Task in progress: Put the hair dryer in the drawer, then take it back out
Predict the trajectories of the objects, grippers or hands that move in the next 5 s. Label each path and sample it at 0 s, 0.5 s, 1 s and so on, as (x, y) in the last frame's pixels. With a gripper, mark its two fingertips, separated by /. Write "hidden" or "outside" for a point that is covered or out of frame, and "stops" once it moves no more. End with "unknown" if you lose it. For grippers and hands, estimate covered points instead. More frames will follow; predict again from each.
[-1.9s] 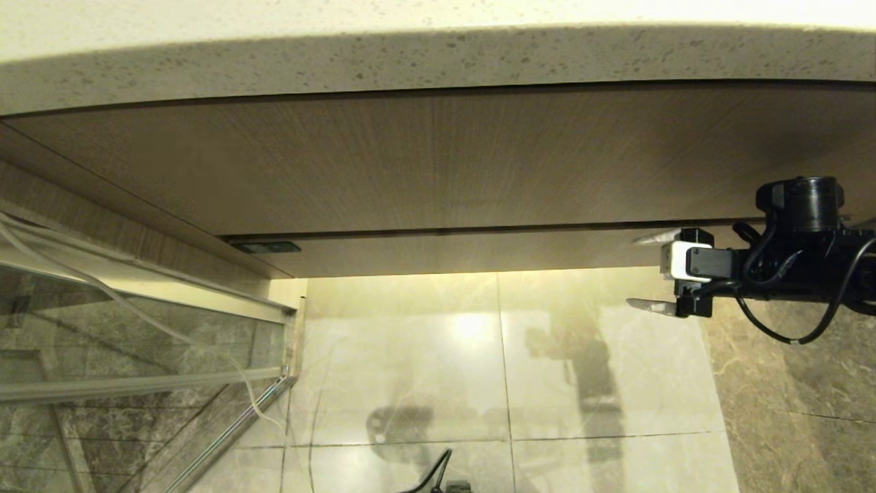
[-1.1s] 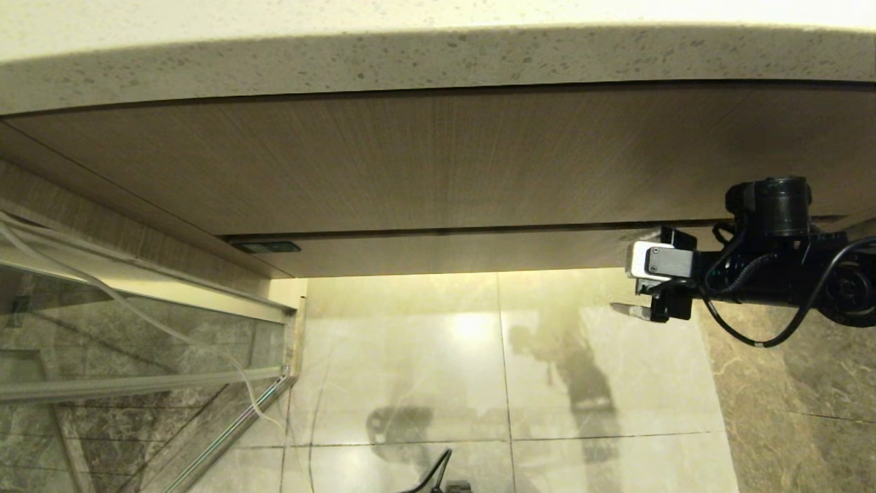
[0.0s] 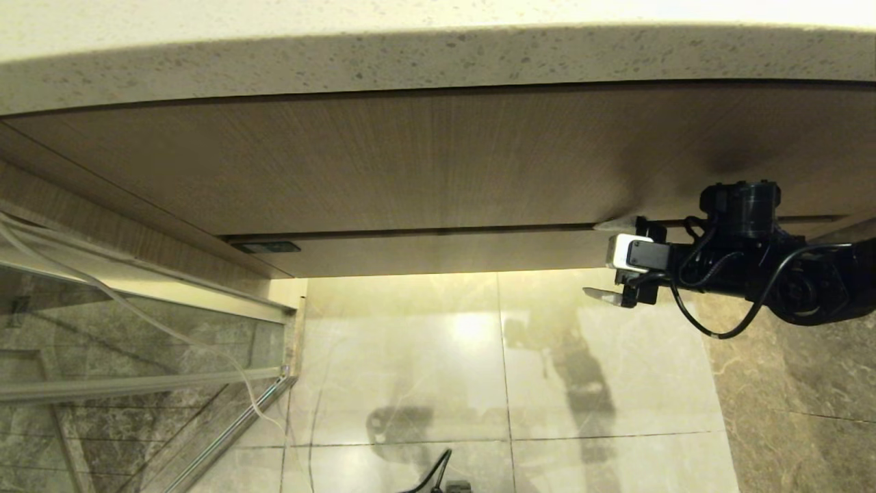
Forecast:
robot's right gripper: (583, 287)/(593, 225) (583, 283)/(595, 223) (586, 286)/(598, 226) (586, 285)/(599, 225) (596, 283)/(611, 223) (601, 293)/(615, 232) (600, 285)/(616, 224) (596, 286)/(611, 226) (595, 292)/(609, 234) (612, 295)/(627, 236) (617, 290)/(634, 228)

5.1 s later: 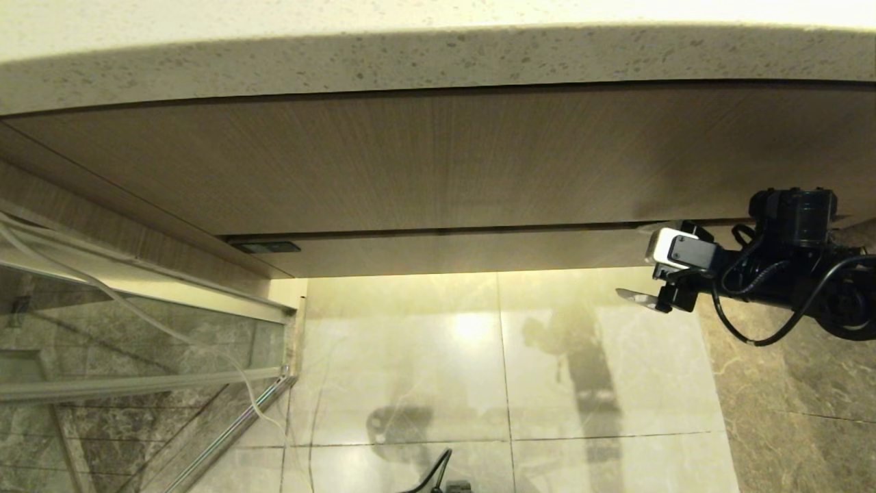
robot's right gripper: (615, 288)/(633, 227) (607, 283)/(625, 224) (598, 273)/(618, 217) (594, 272)/(615, 218) (596, 293)/(612, 239) (603, 310)/(616, 255) (607, 296)/(622, 239) (604, 285)/(621, 226) (595, 280)/(611, 220) stops

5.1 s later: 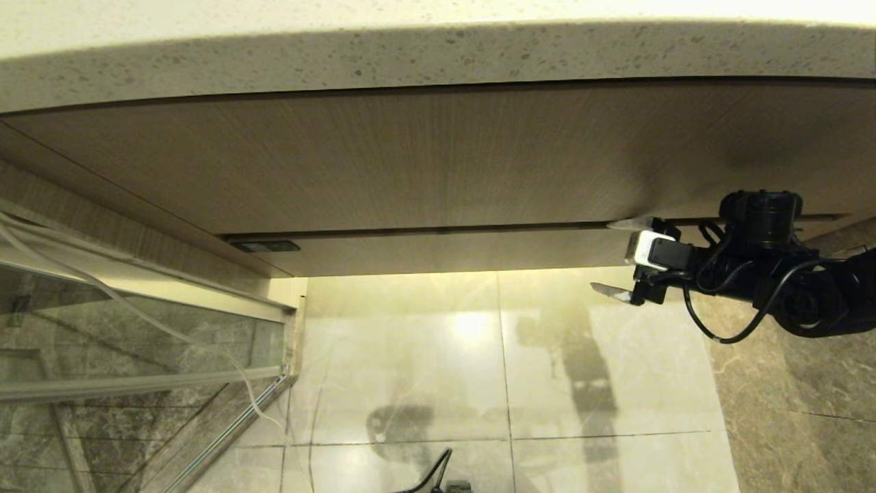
robot's right gripper: (591, 276)/(608, 216) (592, 277)/(608, 216) (593, 280)/(607, 219) (600, 292)/(610, 233) (604, 289)/(615, 229) (602, 284)/(614, 223) (594, 277)/(607, 217) (591, 269)/(606, 211) (599, 280)/(612, 223) (601, 285)/(613, 229) (611, 296)/(622, 240)

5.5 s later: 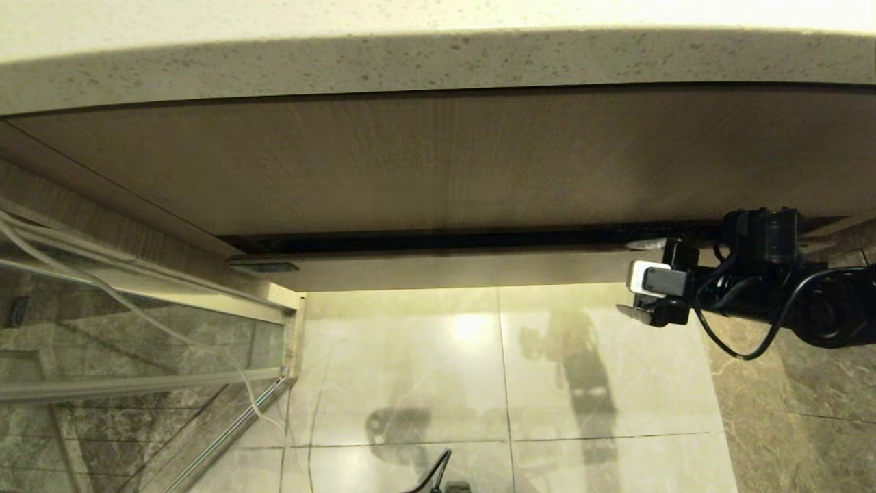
wooden drawer: (523, 262) (520, 299) (521, 273) (521, 263) (520, 253) stops
dark hair dryer: hidden (650, 289) (646, 251) hidden hidden hidden hidden hidden hidden hidden hidden
robot's right gripper: (620, 322)/(625, 264) (626, 341)/(626, 281) (731, 355)/(707, 273) (819, 369)/(788, 265) (789, 353)/(775, 255) (699, 307)/(708, 225) (662, 293)/(671, 221) (647, 282)/(656, 217) (638, 275)/(651, 213) stops

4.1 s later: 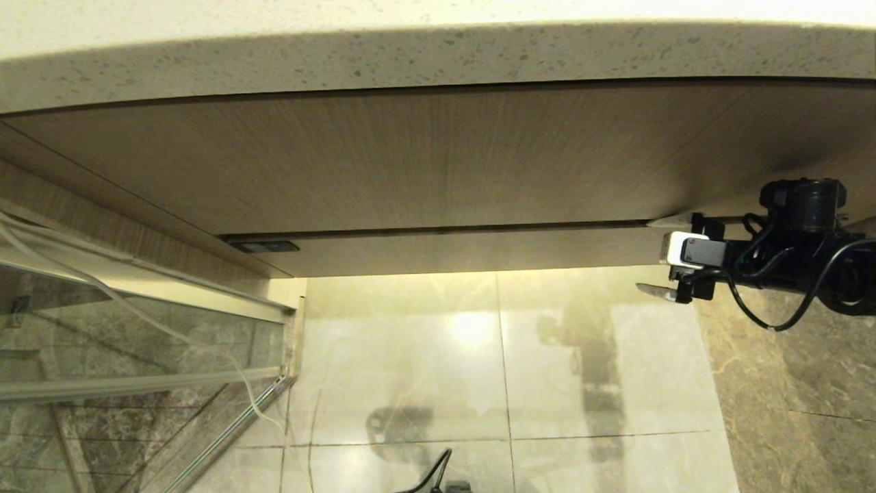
robot's right gripper: (637, 272)/(650, 211) (638, 272)/(651, 212) (638, 278)/(651, 219) (638, 286)/(650, 225) (629, 283)/(642, 222) (621, 282)/(634, 220) (617, 283)/(629, 221) (615, 280)/(628, 219) (613, 278)/(627, 218) (611, 275)/(626, 216) (610, 269)/(627, 211)

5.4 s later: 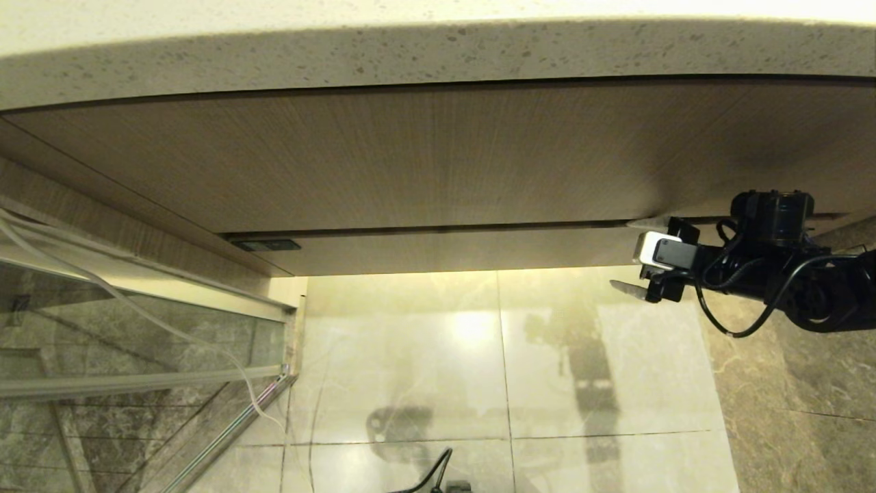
robot's right gripper: (613, 275)/(630, 217) (616, 294)/(628, 235) (625, 295)/(639, 233) (616, 293)/(630, 230) (606, 279)/(623, 217) (601, 272)/(618, 213) (597, 264)/(615, 208) (601, 269)/(618, 214) (608, 277)/(623, 222) (611, 286)/(624, 231) (614, 301)/(624, 245)

